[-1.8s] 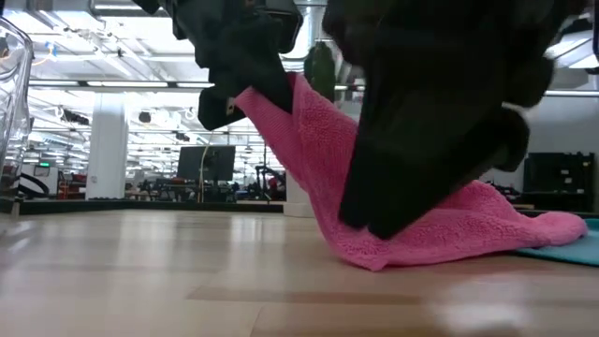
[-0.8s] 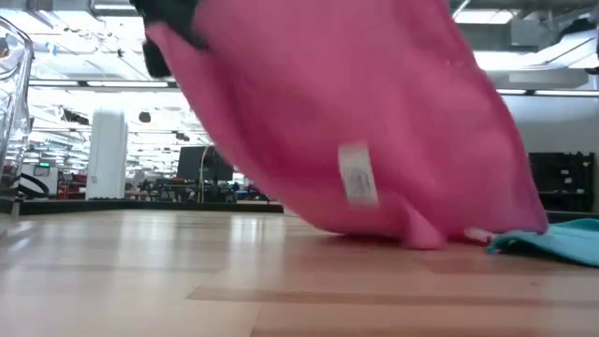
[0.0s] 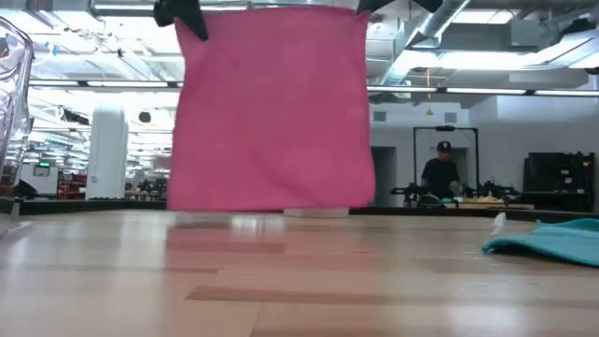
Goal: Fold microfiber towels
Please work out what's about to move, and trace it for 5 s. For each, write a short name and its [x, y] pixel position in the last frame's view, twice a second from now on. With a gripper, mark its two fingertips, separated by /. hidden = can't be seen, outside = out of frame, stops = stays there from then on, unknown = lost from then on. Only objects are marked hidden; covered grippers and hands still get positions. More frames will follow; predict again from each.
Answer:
pink microfiber towel: [272, 110] [275, 125] [270, 149] [286, 187] [285, 201] [291, 210] [304, 221] [306, 225] [305, 226] [295, 227] [285, 229]
robot's left gripper: [202, 40]/[202, 40] [180, 68]/[180, 68] [113, 112]/[113, 112] [176, 155]/[176, 155] [167, 180]/[167, 180] [192, 174]/[191, 174] [201, 173]/[197, 172] [208, 182]/[206, 183] [218, 202]/[219, 203] [200, 221]/[202, 223] [220, 167]/[222, 161]
robot's right gripper: [359, 15]/[359, 16] [380, 28]/[381, 28] [437, 43]/[438, 44] [440, 135]/[440, 135] [424, 169]/[425, 169] [445, 176]/[446, 176] [451, 178]/[453, 178] [414, 136]/[431, 142] [426, 144]/[449, 161] [478, 264]/[498, 261] [445, 185]/[465, 193]

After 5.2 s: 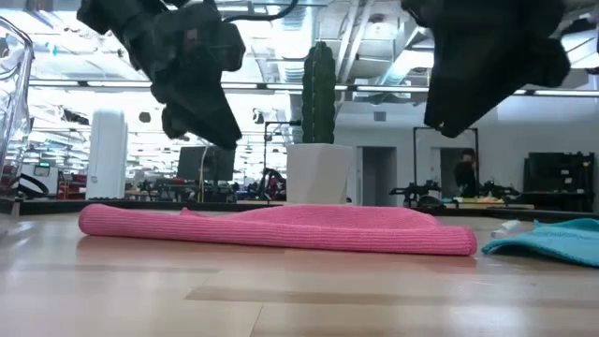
pink microfiber towel: [285, 229] [285, 229] [284, 231] [275, 232] [273, 232] [273, 232] [272, 232] [271, 232] [287, 229] [298, 227] [299, 227]
clear plastic bin of folded towels: [9, 122] [9, 122] [9, 122] [9, 122] [9, 122] [51, 139] [63, 143] [64, 143] [64, 143] hidden hidden
robot's left gripper: [235, 149]/[237, 140] [217, 225]/[219, 220] [213, 238]/[215, 235] [231, 193]/[233, 183] [161, 195]/[155, 186] [158, 232]/[154, 233] [178, 157]/[177, 153] [189, 203]/[189, 202] [207, 221]/[207, 221] [243, 167]/[244, 167] [209, 169]/[209, 169]
robot's right gripper: [425, 125]/[443, 136] [413, 189]/[425, 189] [415, 229]/[426, 227] [392, 152]/[404, 160] [400, 209]/[411, 215] [399, 220]/[410, 222] [358, 167]/[368, 171] [353, 186]/[362, 189] [392, 232]/[400, 232] [379, 181]/[387, 184] [368, 167]/[377, 177]

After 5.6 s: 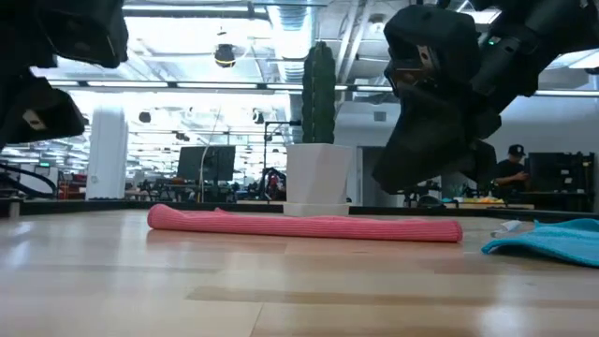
robot's left gripper: outside [204, 160]/[204, 160] [185, 231]/[185, 231] [205, 187]/[205, 187] [205, 197]/[205, 197] [192, 211]/[192, 211] [185, 220]/[185, 220] [193, 218]/[193, 218] [253, 150]/[253, 150] [315, 200]/[315, 200] [324, 243]/[324, 243]
robot's right gripper: [376, 179]/[386, 191] [375, 198]/[385, 206] [390, 233]/[402, 240] [394, 180]/[402, 189] [450, 225]/[452, 225] [429, 173]/[430, 175] [452, 248]/[453, 247] [420, 197]/[420, 198] [436, 237]/[437, 237] [428, 192]/[429, 193] [441, 184]/[440, 186]

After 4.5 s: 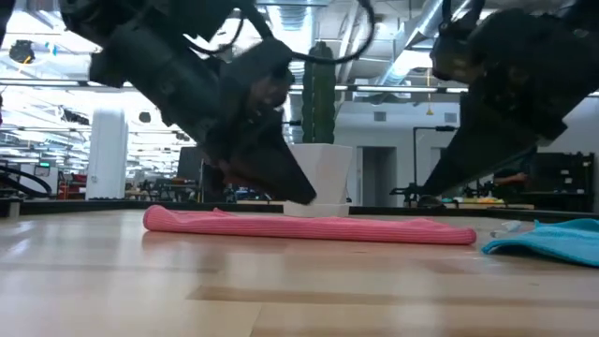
pink microfiber towel: [307, 227] [309, 227] [309, 227] [309, 227] [312, 226] [302, 213] [296, 214] [315, 206] [333, 203] stops
robot's left gripper: [315, 200]/[315, 200] [324, 243]/[324, 243] [322, 245]/[322, 245] [337, 216]/[337, 215] [296, 206]/[296, 206] [298, 233]/[298, 233] [278, 179]/[278, 179] [270, 227]/[270, 227] [328, 159]/[328, 159] [331, 176]/[331, 176] [320, 216]/[320, 216]
robot's right gripper: [428, 192]/[429, 193] [441, 184]/[440, 186] [454, 221]/[446, 216] [465, 257]/[460, 251] [451, 227]/[449, 226] [357, 157]/[356, 157] [320, 177]/[320, 177] [366, 136]/[365, 138] [424, 147]/[421, 148] [422, 147]/[419, 149] [383, 129]/[381, 131]

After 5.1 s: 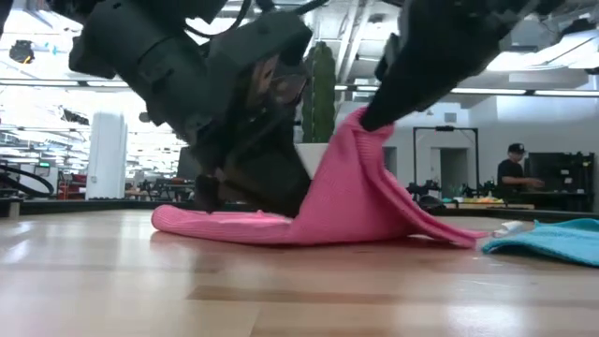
pink microfiber towel: [333, 203] [318, 207] [332, 201] [345, 196] [352, 199] [344, 206] [339, 207] [332, 209] [327, 212] [340, 216] [388, 253]
robot's left gripper: [325, 221]/[325, 221] [320, 221]/[320, 221] [245, 192]/[245, 192] [238, 229]/[238, 229] [281, 194]/[281, 194] [285, 168]/[285, 168] [289, 201]/[289, 201] [283, 206]/[283, 206] [268, 227]/[268, 227] [263, 234]/[263, 234] [254, 243]/[254, 243]
robot's right gripper: [368, 126]/[366, 128] [314, 132]/[314, 134] [308, 146]/[308, 148] [334, 134]/[332, 137] [342, 130]/[340, 135] [329, 137]/[327, 142] [323, 138]/[322, 143] [288, 143]/[288, 147] [277, 146]/[280, 157] [410, 66]/[389, 92] [526, 262]/[477, 251]

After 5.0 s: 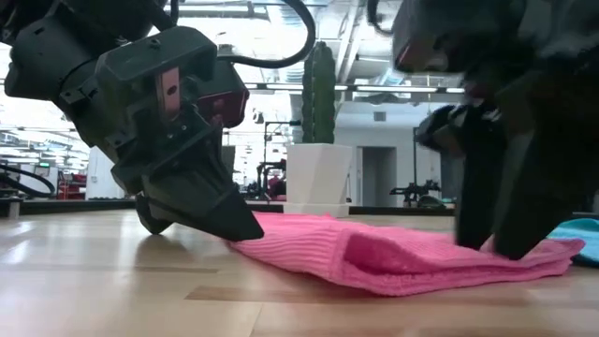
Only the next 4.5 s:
pink microfiber towel: [388, 253] [388, 253] [373, 243] [347, 227] [322, 204] [315, 204] [312, 207] [305, 208] stops
robot's left gripper: [254, 243]/[254, 243] [253, 245]/[253, 245] [252, 246]/[252, 246] [252, 246]/[252, 246] [248, 248]/[248, 248] [245, 250]/[245, 250] [244, 250]/[244, 250] [244, 245]/[244, 245] stops
robot's right gripper: [526, 262]/[477, 251] [589, 278]/[511, 250] [555, 279]/[549, 277] [417, 178]/[415, 178] [362, 189]/[360, 189] [359, 192]/[356, 193] [349, 184]/[342, 187] [350, 98]/[342, 113] [320, 190]/[309, 193] [328, 213]/[320, 212]

